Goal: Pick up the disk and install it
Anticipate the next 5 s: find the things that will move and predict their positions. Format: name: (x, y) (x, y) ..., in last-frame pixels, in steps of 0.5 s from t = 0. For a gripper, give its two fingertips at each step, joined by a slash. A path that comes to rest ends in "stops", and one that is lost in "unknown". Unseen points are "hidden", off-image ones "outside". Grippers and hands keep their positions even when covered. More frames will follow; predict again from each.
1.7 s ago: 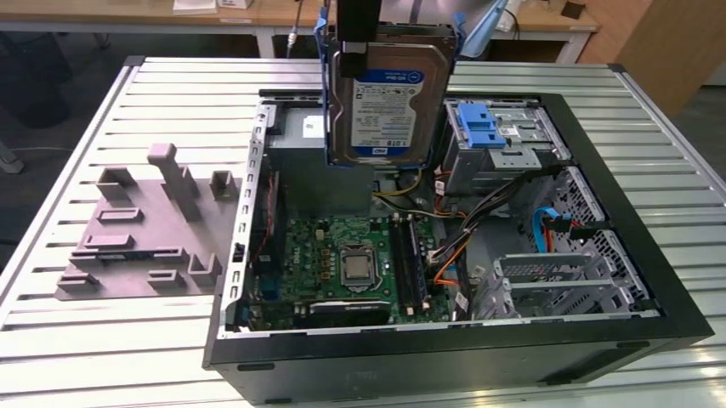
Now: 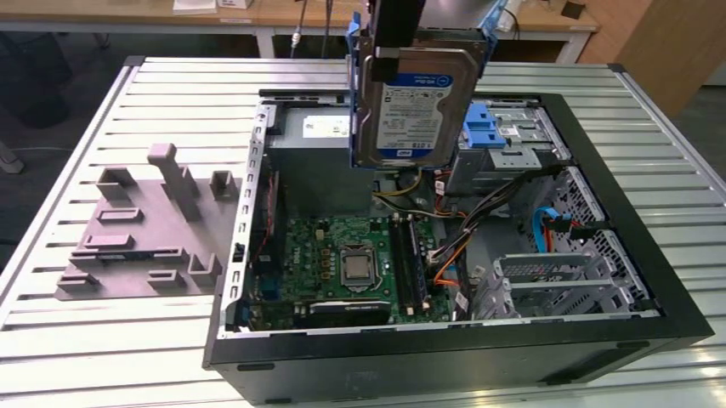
hard disk in blue caddy: (415, 100) (418, 101) (421, 102) (425, 104) (427, 104) (429, 108) (431, 113) (432, 121) (438, 124) (443, 130) (447, 138)
gripper: (383, 59)/(385, 77) (392, 63)/(394, 81) (392, 63)/(394, 81) (392, 63)/(394, 81) (392, 63)/(394, 81) (393, 64)/(395, 83) (394, 72)/(396, 91) (395, 79)/(398, 99) (402, 80)/(404, 100) (406, 84)/(409, 105) (408, 97)/(412, 119)

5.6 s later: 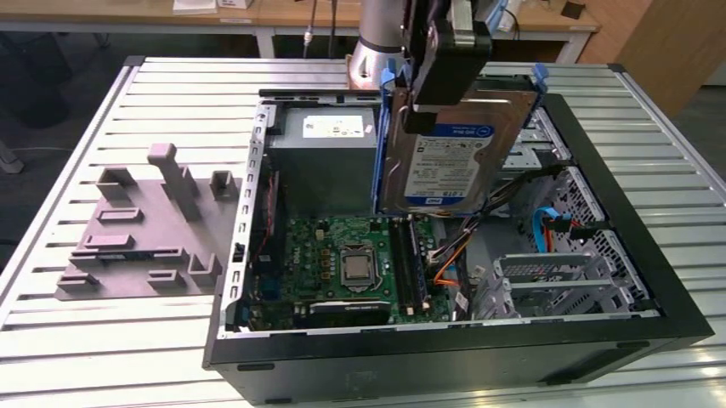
hard disk in blue caddy: (453, 147) (463, 154) (472, 161) (478, 173) (486, 181) (494, 186) (502, 191) (511, 196) (518, 200) (525, 202) (532, 205)
gripper: (416, 104)/(420, 126) (426, 106)/(431, 129) (431, 116)/(436, 140) (436, 131)/(441, 156) (445, 139)/(451, 165) (455, 147)/(462, 173) (465, 154)/(472, 182) (476, 158)/(484, 185) (477, 159)/(485, 186) (479, 165)/(488, 193) (492, 168)/(501, 196)

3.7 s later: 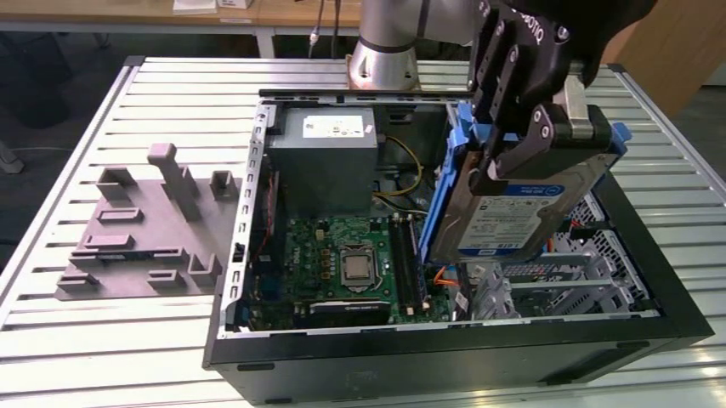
hard disk in blue caddy: (514, 198) (521, 201) (528, 203) (535, 206) (542, 209) (548, 210) (554, 210) (559, 211) (563, 212) (570, 212) (576, 212)
gripper: (476, 158)/(484, 185) (477, 161)/(486, 188) (484, 166)/(492, 194) (497, 169)/(506, 197) (507, 171)/(517, 198) (515, 171)/(526, 198) (521, 171)/(533, 198) (523, 172)/(535, 199) (526, 172)/(538, 200) (533, 173)/(546, 200) (540, 173)/(553, 200)

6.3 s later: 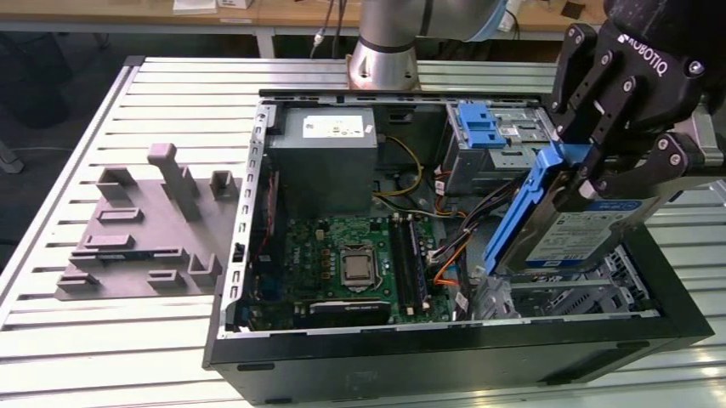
hard disk in blue caddy: (590, 213) (594, 213) (598, 213) (602, 213) (604, 214) (607, 214) (609, 215) (612, 215) (612, 217) stops
gripper: (554, 174)/(567, 202) (555, 175)/(568, 202) (560, 175)/(574, 202) (568, 175)/(582, 202) (573, 175)/(587, 202) (576, 176)/(591, 203) (578, 178)/(592, 204) (578, 178)/(593, 205) (576, 178)/(591, 204) stops

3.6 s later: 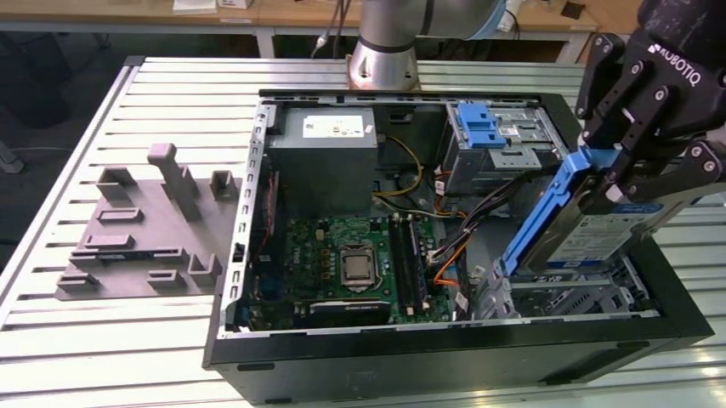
hard disk in blue caddy: (613, 215) (611, 217) (610, 219) (609, 221) (607, 223) (605, 225) (603, 227) (600, 230) stops
gripper: (578, 178)/(592, 204) (576, 178)/(590, 204) (574, 180)/(588, 207) (574, 182)/(588, 209) (573, 185)/(587, 211) (572, 187)/(586, 214) (570, 191)/(583, 217) (568, 193)/(581, 220) stops

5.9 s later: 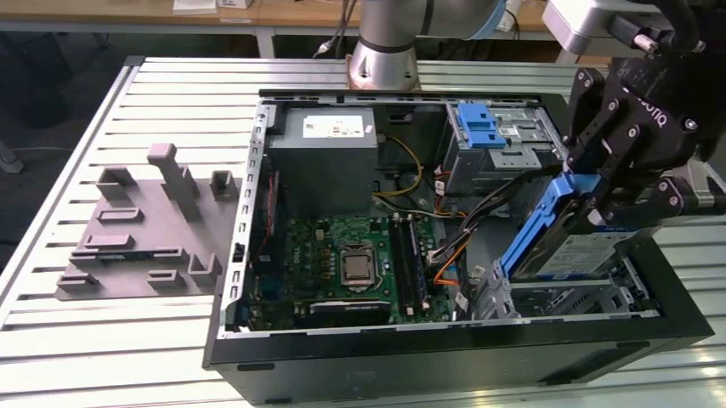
hard disk in blue caddy: (596, 235) (593, 237) (591, 239) (590, 241) (588, 243) (586, 245) (585, 247) (583, 248) (581, 250) stops
gripper: (564, 199)/(577, 225) (563, 201)/(575, 227) (561, 203)/(574, 229) (560, 205)/(572, 230) (558, 207)/(570, 232) (557, 208)/(569, 234) (556, 210)/(567, 236) (554, 212)/(566, 238) (552, 214)/(564, 240) stops

